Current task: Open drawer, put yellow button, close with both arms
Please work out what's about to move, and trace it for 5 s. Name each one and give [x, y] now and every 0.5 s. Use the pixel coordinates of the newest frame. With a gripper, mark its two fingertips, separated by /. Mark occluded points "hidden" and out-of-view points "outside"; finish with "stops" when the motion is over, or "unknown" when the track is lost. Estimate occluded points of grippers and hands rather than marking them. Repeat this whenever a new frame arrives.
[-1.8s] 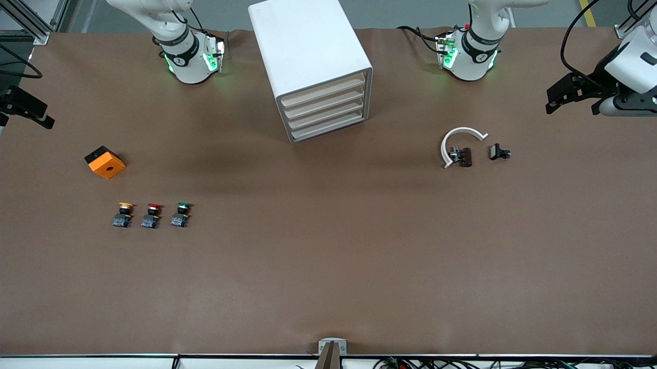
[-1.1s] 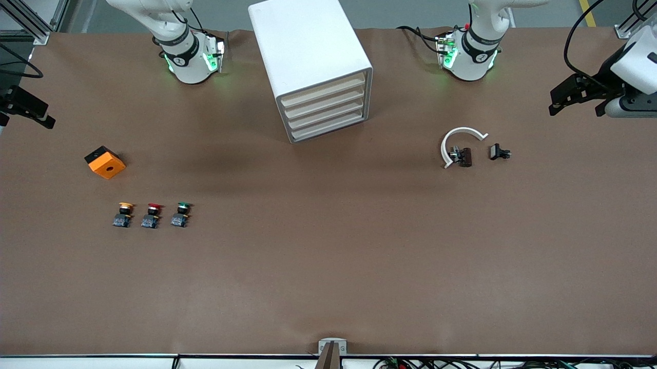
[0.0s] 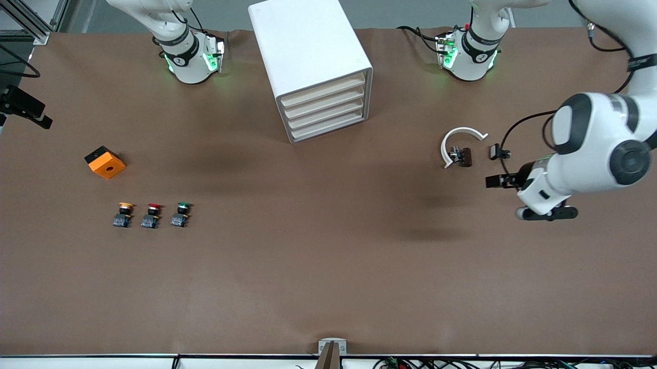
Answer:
yellow push button: [123, 214] [123, 214] [123, 214] [123, 214] [123, 214] [123, 214] [123, 214] [117, 215] [154, 198] [199, 177] [244, 156]
white drawer: [314, 57] [314, 57] [314, 57] [314, 57] [314, 57] [314, 57] [314, 57] [314, 57] [318, 68] [323, 80] [327, 93]
robot's left gripper: [487, 184]/[518, 182] [436, 186]/[464, 174] [409, 182]/[429, 159] [395, 163]/[410, 134] [381, 150]/[388, 122] [359, 139]/[364, 114] [342, 117]/[345, 98] [333, 99]/[335, 83] [333, 85]/[334, 81] [339, 96]/[340, 92] [348, 115]/[348, 111]
robot's right gripper: [5, 122]/[48, 125] [38, 157]/[75, 161] [41, 185]/[75, 187] [82, 200]/[111, 203] [106, 209]/[132, 212] [109, 211]/[135, 214] [117, 214]/[131, 215] [116, 212]/[127, 214] [121, 202]/[133, 207] [166, 181]/[177, 189] [240, 153]/[251, 163]

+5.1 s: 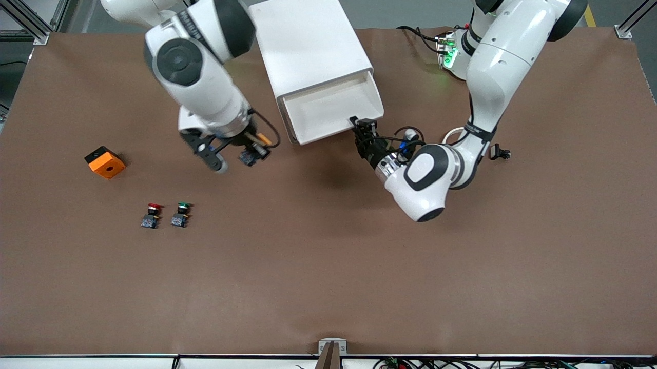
yellow push button: [255, 150] [294, 124] [322, 113] [327, 119] [332, 125] [332, 125] [332, 125] [332, 125] [332, 125] hidden hidden
white drawer: [328, 96] [335, 112] [336, 115] [336, 115] [336, 115] [336, 115] [336, 115] [336, 115] [336, 115] [333, 109] [324, 85]
robot's left gripper: [350, 121]/[351, 117] [364, 144]/[364, 138] [365, 148]/[365, 139] [365, 160]/[367, 135] [366, 157]/[377, 129] [372, 157]/[393, 131] [365, 178]/[390, 158] [352, 192]/[380, 178] [330, 173]/[360, 164] [320, 161]/[350, 152] [308, 141]/[336, 132]
robot's right gripper: [254, 145]/[265, 155] [299, 116]/[309, 126] [325, 109]/[333, 118] [331, 117]/[338, 126] [327, 109]/[347, 131] [284, 120]/[310, 143] [184, 146]/[218, 162] [67, 163]/[107, 168] [23, 160]/[67, 159] [18, 160]/[62, 158] [15, 154]/[61, 152]

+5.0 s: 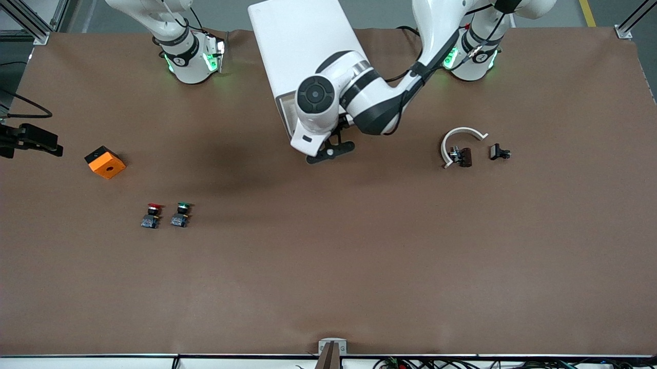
white drawer: [323, 83] [315, 59] stops
robot's left gripper: [307, 140]/[335, 130] [300, 122]/[326, 111] [296, 116]/[322, 103] [294, 114]/[319, 100] [298, 123]/[323, 108] [342, 179]/[366, 159] [399, 187]/[428, 167] [450, 165]/[486, 153] [503, 127]/[543, 123] [549, 111]/[589, 111] [556, 120]/[598, 120]
robot's right gripper: [14, 153]/[60, 152] [8, 131]/[55, 132] [9, 126]/[54, 126] [6, 120]/[50, 121] [10, 121]/[54, 122] [8, 121]/[52, 122] [5, 121]/[49, 123] outside/[42, 123] stops

